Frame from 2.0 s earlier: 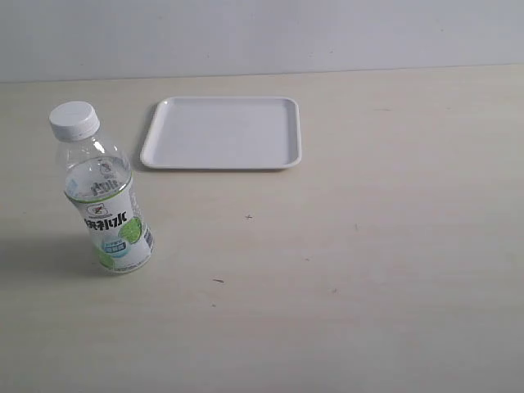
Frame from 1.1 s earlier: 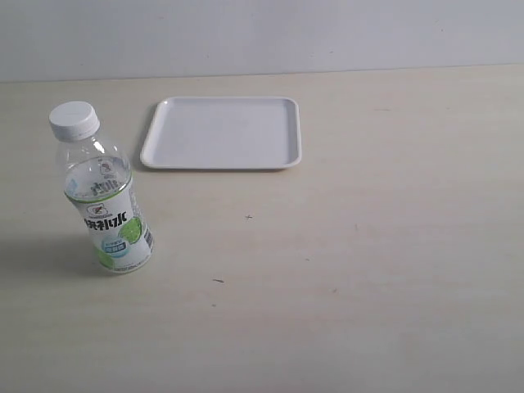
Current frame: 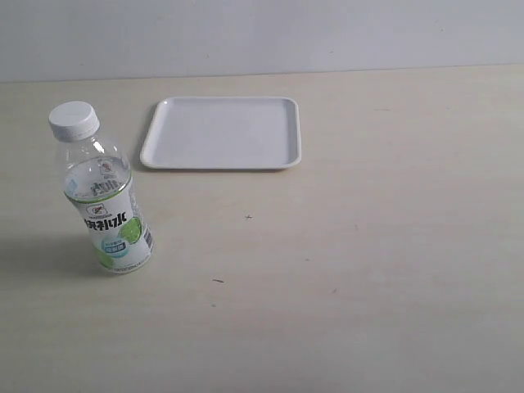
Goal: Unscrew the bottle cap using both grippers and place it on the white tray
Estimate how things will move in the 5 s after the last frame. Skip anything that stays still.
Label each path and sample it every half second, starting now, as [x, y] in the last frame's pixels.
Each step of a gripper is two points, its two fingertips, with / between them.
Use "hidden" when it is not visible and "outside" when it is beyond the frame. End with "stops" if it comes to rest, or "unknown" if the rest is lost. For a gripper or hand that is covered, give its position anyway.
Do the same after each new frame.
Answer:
clear plastic bottle with lime label: [104, 194] [104, 194] [104, 194] [104, 194] [106, 195] [107, 196] [107, 195] [107, 190] [114, 185] [154, 205] [163, 210]
white bottle cap: [75, 120] [75, 120] [75, 120] [75, 120] [76, 121] [78, 122] [78, 121] [78, 116] [84, 111] [148, 136] [162, 142]
robot's left gripper: outside outside/[51, 186] [14, 173]/[88, 207] [44, 169]/[112, 197] [89, 169]/[146, 208] [105, 180]/[157, 217] [108, 179]/[158, 217] [116, 180]/[148, 204] [131, 172]/[159, 202] [178, 194]/[200, 233] [178, 195]/[200, 234]

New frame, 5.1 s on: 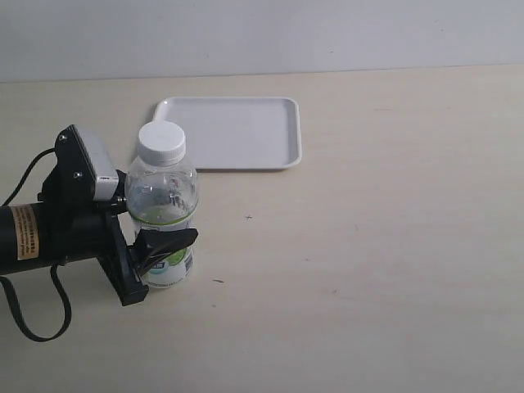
robot's right gripper: outside outside [393, 88]/[393, 88] [285, 94]/[285, 94] [165, 110]/[177, 105] [117, 139]/[180, 112] [130, 155]/[187, 123] [132, 163]/[187, 131] [128, 166]/[180, 135] [133, 165]/[183, 131] [134, 159]/[183, 124]

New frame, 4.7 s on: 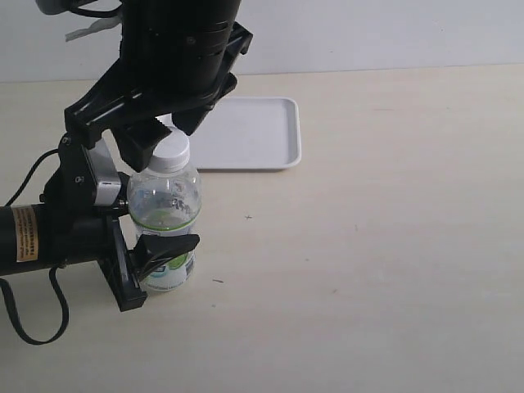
robot's right gripper: [133, 165]/[182, 131] [135, 159]/[183, 124] [148, 169]/[194, 132] [149, 165]/[195, 128] [146, 171]/[190, 137] [151, 169]/[184, 140] [164, 175]/[171, 135] [178, 175]/[158, 135] [188, 171]/[148, 139] [192, 161]/[141, 144] [185, 183]/[101, 147]

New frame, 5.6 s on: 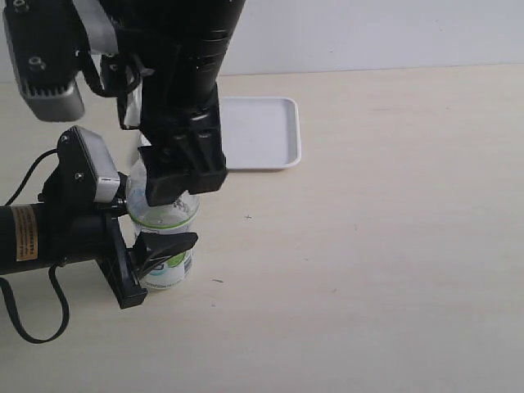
clear plastic bottle with lime label: [164, 213] [164, 213] [164, 213] [164, 213] [164, 213] [164, 213] [164, 213] [165, 213] [165, 214] [152, 207] [145, 199]
white bottle cap: hidden [165, 146] [165, 146] [165, 146] [165, 146] hidden hidden hidden hidden [249, 49] [255, 76]
robot's left gripper: [179, 200]/[200, 240] [179, 200]/[200, 240] [179, 199]/[200, 239] [179, 199]/[200, 238] [179, 199]/[200, 239] [180, 200]/[200, 240] [180, 200]/[201, 241] [179, 200]/[201, 240] [179, 200]/[201, 239] [178, 199]/[200, 238] [160, 186]/[188, 221]
robot's right gripper: [159, 201]/[132, 131] [139, 195]/[166, 131] [128, 190]/[176, 136] [129, 177]/[184, 142] [142, 168]/[183, 144] [157, 176]/[171, 138] [180, 174]/[156, 135] [190, 161]/[142, 137] [195, 151]/[144, 134] [197, 123]/[164, 80] [278, 95]/[279, 62]

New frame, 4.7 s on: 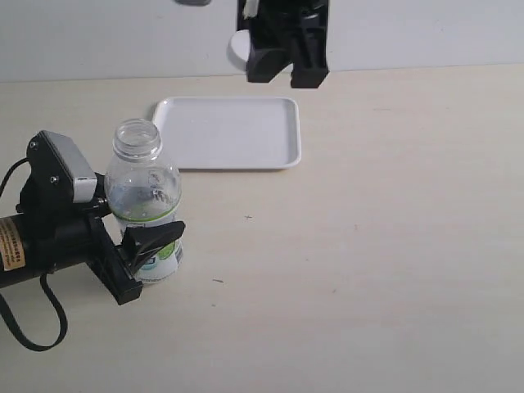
clear plastic bottle with lime label: [147, 204] [144, 196] [143, 194] [143, 193] [142, 192] [143, 194] [145, 202] [146, 206] [141, 203] stops
white bottle cap: [249, 49] [259, 93] [258, 111] [257, 129] [257, 138] hidden [259, 149] stops
robot's left gripper: [162, 193]/[189, 229] [159, 185]/[188, 218] [157, 182]/[187, 215] [157, 181]/[187, 214] [157, 181]/[187, 214] [157, 181]/[187, 214] [159, 193]/[187, 227] [160, 194]/[187, 229] [147, 187]/[187, 233] [117, 198]/[158, 242] [86, 223]/[104, 234]
robot's right gripper: [244, 89]/[233, 47] [262, 116]/[268, 88] [261, 139]/[268, 114] [255, 155]/[264, 133] [252, 162]/[262, 141] [245, 164]/[264, 133] [244, 144]/[264, 115] [245, 148]/[265, 119] [245, 149]/[265, 121] [245, 152]/[265, 123] [247, 128]/[264, 110]

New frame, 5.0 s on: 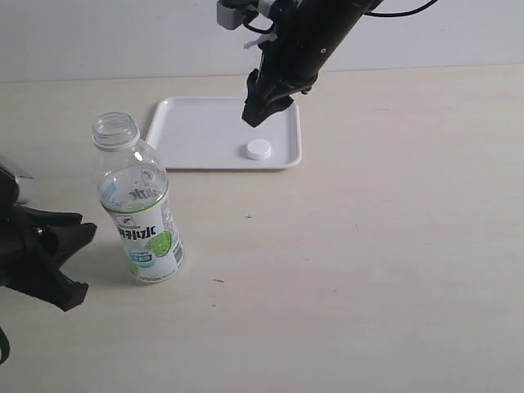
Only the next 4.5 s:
robot's left gripper: [86, 223]/[104, 234] [23, 197]/[24, 197] outside outside outside outside outside stops
robot's right gripper: [247, 128]/[264, 110] [270, 112]/[270, 112] [318, 117]/[318, 116] [342, 137]/[343, 137] [342, 136]/[342, 136] [342, 136]/[342, 136] [342, 135]/[342, 135] [342, 135]/[342, 135] [342, 135]/[342, 135] [484, 111]/[484, 110]

